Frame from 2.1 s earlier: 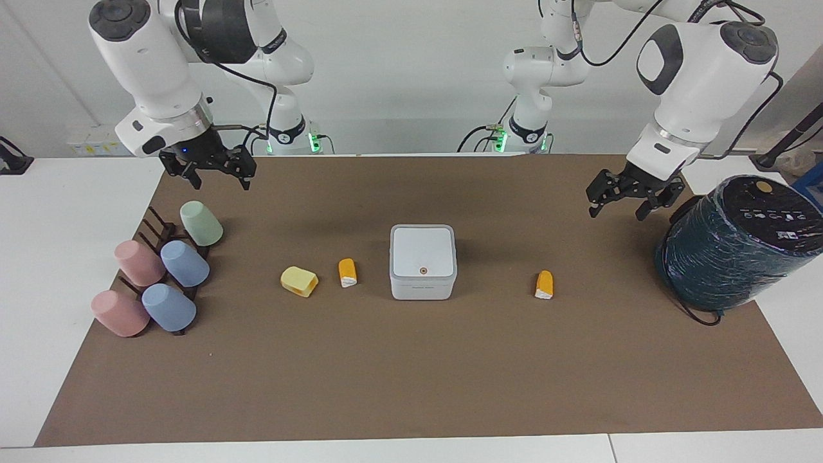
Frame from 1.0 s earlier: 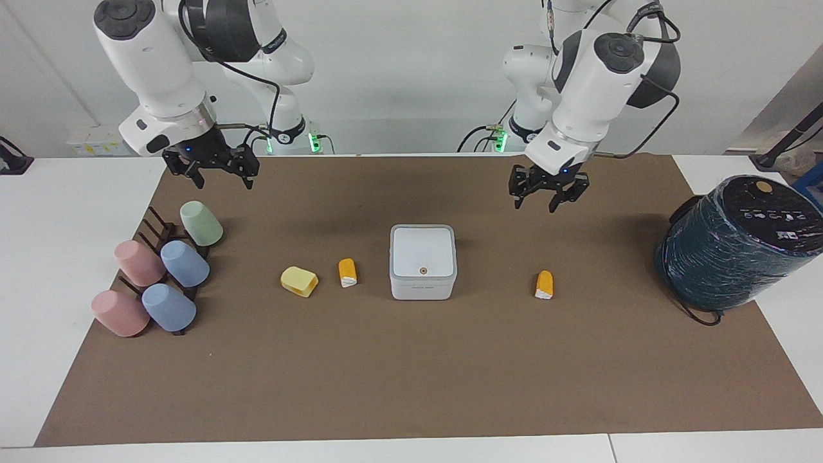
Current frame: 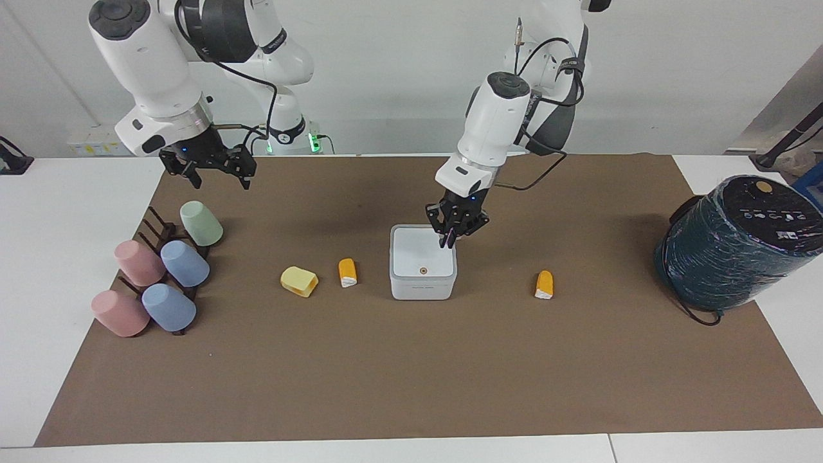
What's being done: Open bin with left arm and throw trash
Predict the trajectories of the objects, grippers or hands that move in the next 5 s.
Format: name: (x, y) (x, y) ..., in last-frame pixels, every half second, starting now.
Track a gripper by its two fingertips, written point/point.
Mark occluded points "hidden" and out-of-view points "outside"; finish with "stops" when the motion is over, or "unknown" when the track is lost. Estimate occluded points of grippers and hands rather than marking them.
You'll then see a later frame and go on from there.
orange piece with white end: (544, 284) (544, 284) (544, 284) (544, 284) (544, 284) (544, 284) (544, 284) (544, 284) (544, 284) (547, 287) (518, 271)
robot's left gripper: (442, 246)/(449, 247) (419, 261)/(425, 262) (417, 267)/(424, 267) (420, 260)/(427, 260) (478, 264)/(487, 264) (543, 279)/(552, 280) (537, 288)/(562, 291) (541, 286)/(566, 292) (536, 285)/(556, 290) (541, 288)/(555, 292) (489, 257)/(503, 258)
robot's right gripper: (200, 185)/(245, 186) (199, 185)/(244, 186) (202, 188)/(247, 189) (202, 195)/(248, 195) (214, 215)/(258, 215) (243, 246)/(284, 245) (259, 276)/(296, 274) (275, 277)/(309, 275) (291, 279)/(301, 279) (290, 278)/(292, 278) (296, 261)/(299, 261)

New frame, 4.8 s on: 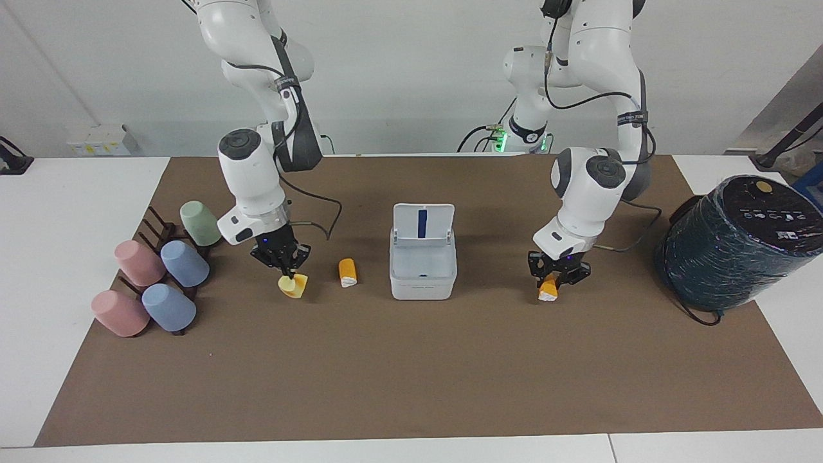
yellow wedge-shaped piece: (293, 286) (294, 254) (293, 243) (293, 243) (344, 252) (378, 257) (420, 248) (406, 261) stops
orange piece with white end: (549, 288) (470, 244) (437, 237) (436, 237) (432, 257) (430, 270) (430, 270) (433, 264) stops
robot's left gripper: (517, 272)/(532, 274) (458, 242)/(472, 242) (424, 236)/(439, 236) (412, 235)/(447, 233) (453, 233)/(491, 229) (549, 231)/(590, 234) (583, 213)/(627, 217) stops
robot's right gripper: (291, 270)/(294, 270) (291, 246)/(294, 246) (289, 234)/(292, 234) (291, 235)/(294, 235) (339, 244)/(341, 244) (398, 246)/(400, 245) (412, 240)/(425, 239) (399, 240)/(428, 237) (339, 262)/(377, 256) (331, 266)/(368, 260) (327, 270)/(363, 264)

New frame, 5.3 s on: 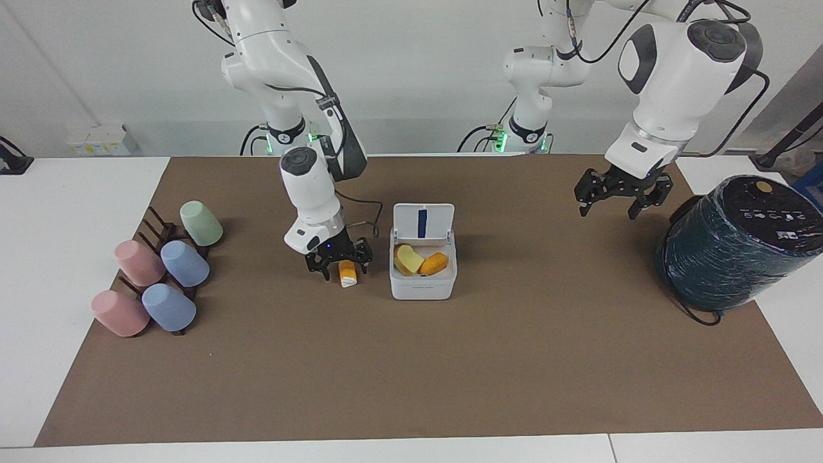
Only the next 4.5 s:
orange piece with white end: (347, 273) (343, 272) (340, 265) (354, 255) (391, 247) hidden hidden hidden hidden hidden
robot's right gripper: (329, 278)/(363, 272) (337, 280)/(355, 277) (335, 263)/(351, 261) (352, 256)/(369, 254) (403, 252)/(419, 250) (396, 247)/(433, 241) (326, 218)/(367, 213) (245, 198)/(288, 200) (206, 176)/(251, 183) (197, 182)/(242, 189)

